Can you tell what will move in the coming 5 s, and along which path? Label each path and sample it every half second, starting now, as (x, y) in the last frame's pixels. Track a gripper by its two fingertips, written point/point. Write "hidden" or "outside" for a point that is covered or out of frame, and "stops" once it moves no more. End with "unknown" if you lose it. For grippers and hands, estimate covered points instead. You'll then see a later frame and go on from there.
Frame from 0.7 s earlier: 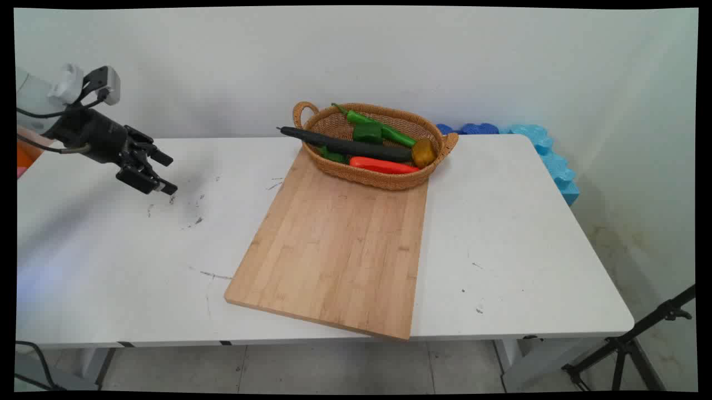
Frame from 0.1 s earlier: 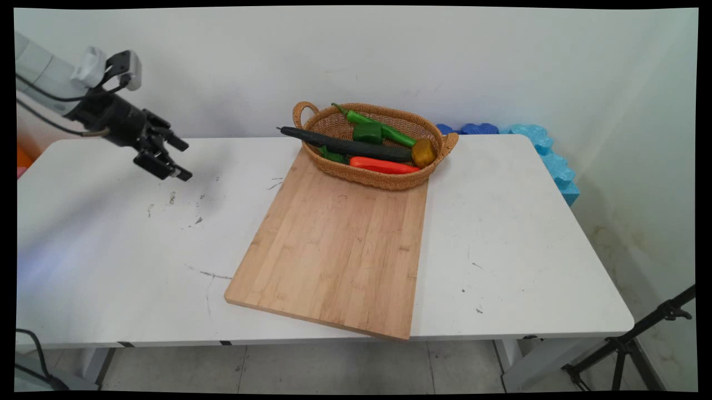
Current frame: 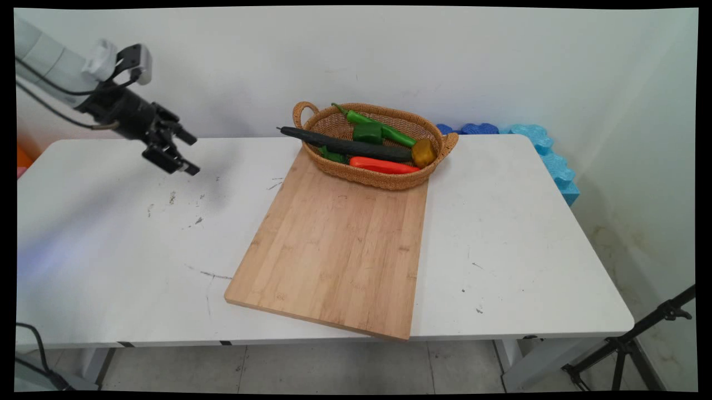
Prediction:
dark green cucumber: (348, 147) (348, 147) (348, 147) (348, 147) (348, 147) (348, 147) (348, 147) (349, 146) (349, 138) (349, 129) (339, 119)
yellow-brown bell pepper: (424, 152) (424, 152) (424, 152) (424, 152) (424, 152) (424, 152) (424, 152) (424, 152) (426, 149) (429, 146) (404, 151)
black robot gripper: (197, 171)/(195, 141) (232, 157)/(232, 126) (267, 142)/(270, 111) (299, 134)/(305, 103) (320, 138)/(325, 107) (331, 145)/(336, 115) (337, 152)/(343, 126) (339, 151)/(344, 133) (340, 144)/(344, 127) (340, 136)/(344, 121) (331, 124)/(335, 110)

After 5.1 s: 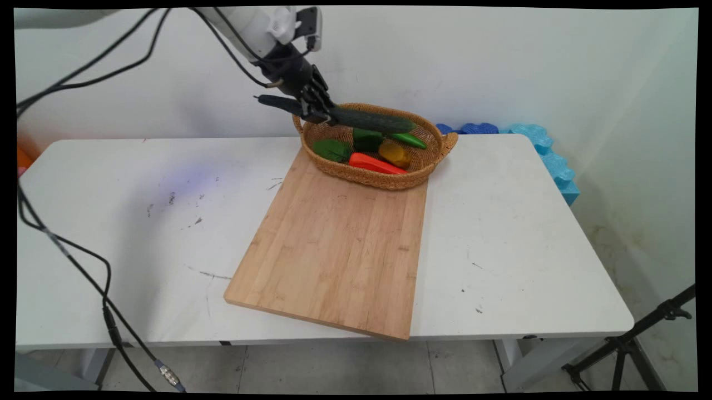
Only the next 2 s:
dark green cucumber: (336, 116) (318, 134) (311, 171) (304, 208) (297, 246)
black robot gripper: (328, 121)/(333, 107) (308, 140)/(314, 124) (301, 176)/(307, 161) (295, 214)/(300, 199) (288, 252)/(294, 237)

